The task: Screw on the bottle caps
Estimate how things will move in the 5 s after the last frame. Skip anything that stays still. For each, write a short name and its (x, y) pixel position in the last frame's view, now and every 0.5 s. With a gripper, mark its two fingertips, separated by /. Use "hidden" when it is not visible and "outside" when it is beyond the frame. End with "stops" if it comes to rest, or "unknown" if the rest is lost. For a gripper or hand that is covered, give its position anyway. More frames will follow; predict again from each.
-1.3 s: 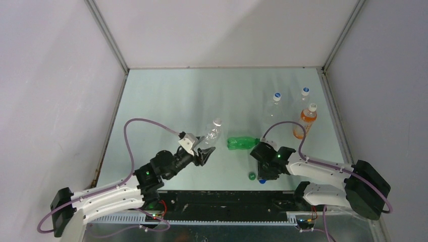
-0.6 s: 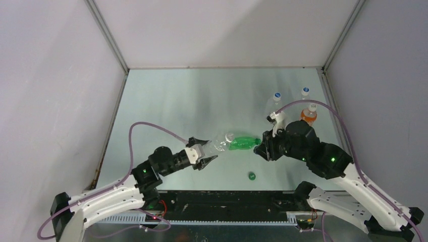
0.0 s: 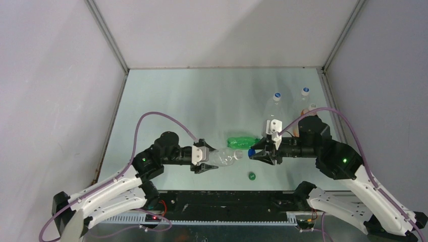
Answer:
clear plastic bottle: (222, 157) (223, 157) (223, 158) (223, 158) (223, 156) (224, 148) (226, 140) (227, 137) (227, 145) (229, 153) (229, 154)
blue bottle cap: (251, 153) (249, 153) (246, 154) (243, 154) (242, 151) (239, 143) (239, 134) (240, 128) (239, 138) (243, 149) (244, 151)
robot's left gripper: (218, 153)/(218, 166) (221, 154)/(220, 167) (221, 154)/(221, 167) (221, 154)/(220, 166) (223, 155)/(222, 167) (221, 143)/(223, 155) (220, 132)/(225, 143) (222, 131)/(228, 142) (224, 144)/(225, 155) (226, 153)/(225, 164) (226, 154)/(225, 165)
robot's right gripper: (249, 155)/(250, 148) (243, 155)/(243, 148) (242, 156)/(241, 149) (242, 157)/(241, 150) (242, 157)/(240, 150) (235, 144)/(236, 139) (238, 131)/(243, 130) (240, 129)/(254, 125) (249, 152)/(253, 131) (247, 157)/(246, 140) (244, 156)/(243, 144)

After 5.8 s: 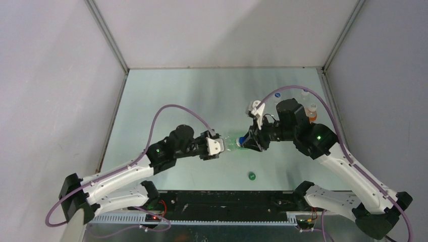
clear plastic bottle: (226, 144) (227, 146) (229, 148) (228, 152) (227, 148) (225, 143) (225, 136) (229, 144) (230, 152) (229, 147) (227, 139)
blue bottle cap: (241, 141) (242, 144) (243, 146) (242, 151) (241, 146) (239, 140) (239, 133) (242, 141) (245, 149) (242, 144) (239, 137)
robot's left gripper: (222, 138)/(224, 151) (218, 127)/(223, 138) (222, 140)/(222, 152) (223, 151)/(220, 162) (223, 152)/(220, 163) (219, 142)/(221, 154) (216, 128)/(221, 138) (222, 137)/(224, 149) (227, 149)/(225, 162) (226, 149)/(225, 161) (218, 131)/(222, 142)
robot's right gripper: (241, 144)/(243, 139) (239, 134)/(249, 128) (250, 153)/(250, 131) (245, 157)/(242, 144) (242, 153)/(241, 149) (238, 145)/(239, 141) (240, 131)/(243, 130) (247, 147)/(248, 131) (247, 155)/(245, 145) (244, 153)/(243, 145) (239, 136)/(243, 134)

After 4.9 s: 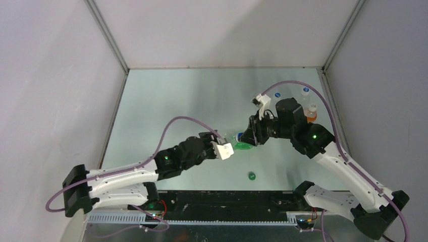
clear plastic bottle: (227, 140) (229, 136) (232, 137) (234, 134) (240, 133) hidden hidden (280, 128) stops
blue bottle cap: (239, 137) hidden hidden (246, 122) (252, 121) hidden hidden hidden hidden hidden (286, 115)
robot's left gripper: (218, 132)/(222, 143) (219, 128)/(225, 138) (227, 132)/(234, 142) (230, 131)/(237, 141) (232, 131)/(240, 143) (222, 133)/(236, 147) (208, 142)/(223, 153) (205, 151)/(219, 162) (206, 150)/(220, 161) (209, 149)/(223, 159) (220, 136)/(232, 151)
robot's right gripper: (239, 137)/(243, 134) (238, 129)/(246, 125) (234, 127)/(244, 120) (239, 124)/(245, 121) (242, 122)/(247, 120) (266, 112)/(272, 110) (286, 108)/(293, 108) (285, 111)/(291, 111) (283, 112)/(290, 112) (279, 112)/(295, 111) (275, 116)/(296, 112)

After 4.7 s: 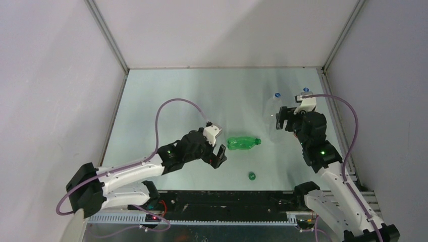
green plastic bottle: (243, 143) (243, 144) (232, 150) (222, 155) (216, 159) (216, 158) (215, 157) (215, 143) (214, 142) (213, 143) (214, 146)
green bottle cap: (252, 176) (252, 176) (252, 176) (252, 176) (252, 176) (252, 176) (252, 176) hidden hidden (242, 146) (240, 146)
robot's left gripper: (212, 145)/(226, 157) (235, 129)/(244, 145) (239, 139)/(245, 151) (213, 155)/(219, 164) (205, 157)/(216, 168) (211, 154)/(221, 164) (213, 155)/(220, 162) (211, 144)/(218, 152) (204, 133)/(212, 143) (206, 135)/(211, 147) (214, 142)/(215, 156)
robot's right gripper: (277, 114)/(295, 112) (275, 124)/(296, 118) (275, 136)/(292, 131) (258, 147)/(273, 142) (248, 164)/(266, 159) (247, 175)/(261, 171) (247, 178)/(256, 176) (249, 176)/(254, 175) (242, 152)/(245, 149) (243, 148)/(244, 142) (240, 147)/(240, 141)

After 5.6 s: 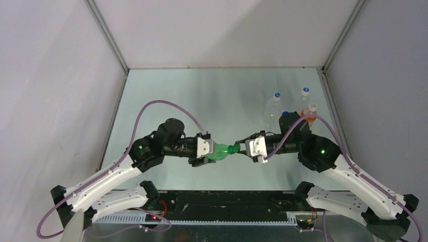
green plastic bottle: (217, 152) (216, 152) (216, 153) (217, 153) (217, 150) (217, 148) (217, 146) (217, 145) (217, 144) (221, 142) (223, 143)
green bottle cap: (237, 148) (236, 149) (235, 150) (234, 150) (231, 146) (231, 144) (231, 143) (232, 142) (231, 141) (232, 137) (233, 137)
robot's left gripper: (216, 147)/(216, 161) (215, 147)/(215, 160) (215, 148)/(215, 162) (217, 149)/(216, 163) (219, 146)/(220, 160) (218, 138)/(221, 151) (214, 141)/(216, 154) (214, 142)/(216, 155) (215, 140)/(218, 152) (224, 136)/(228, 148) (223, 138)/(227, 149)
robot's right gripper: (237, 149)/(236, 143) (235, 152)/(234, 146) (235, 152)/(233, 146) (234, 153)/(233, 147) (232, 151)/(232, 145) (229, 143)/(231, 140) (229, 145)/(231, 140) (229, 144)/(232, 141) (230, 142)/(233, 141) (227, 138)/(237, 135) (233, 136)/(243, 128)

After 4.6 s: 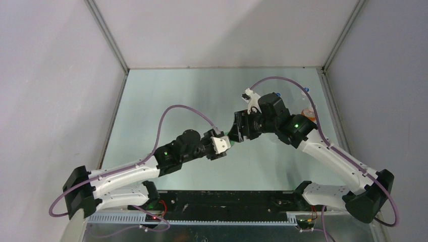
green plastic bottle: (223, 142) (223, 144) (224, 150) (225, 152) (225, 153) (225, 153) (225, 147) (226, 144) (224, 149) (224, 153) (224, 154)
green bottle cap: (233, 136) (233, 138) (235, 143) (236, 146) (236, 147) (235, 146) (234, 139) (234, 135) (234, 142) (235, 148) (235, 148)
robot's left gripper: (224, 135)/(229, 147) (223, 140)/(227, 151) (225, 147)/(226, 159) (224, 150)/(225, 162) (225, 151)/(225, 163) (225, 151)/(225, 163) (226, 146)/(228, 157) (227, 141)/(230, 153) (225, 145)/(226, 158) (224, 151)/(223, 164) (225, 150)/(224, 163)
robot's right gripper: (227, 137)/(238, 133) (234, 138)/(243, 128) (242, 152)/(242, 138) (238, 152)/(238, 140) (237, 149)/(237, 143) (237, 148)/(237, 144) (236, 148)/(236, 145) (240, 153)/(240, 144) (243, 150)/(242, 138) (239, 151)/(236, 138) (237, 153)/(235, 143)

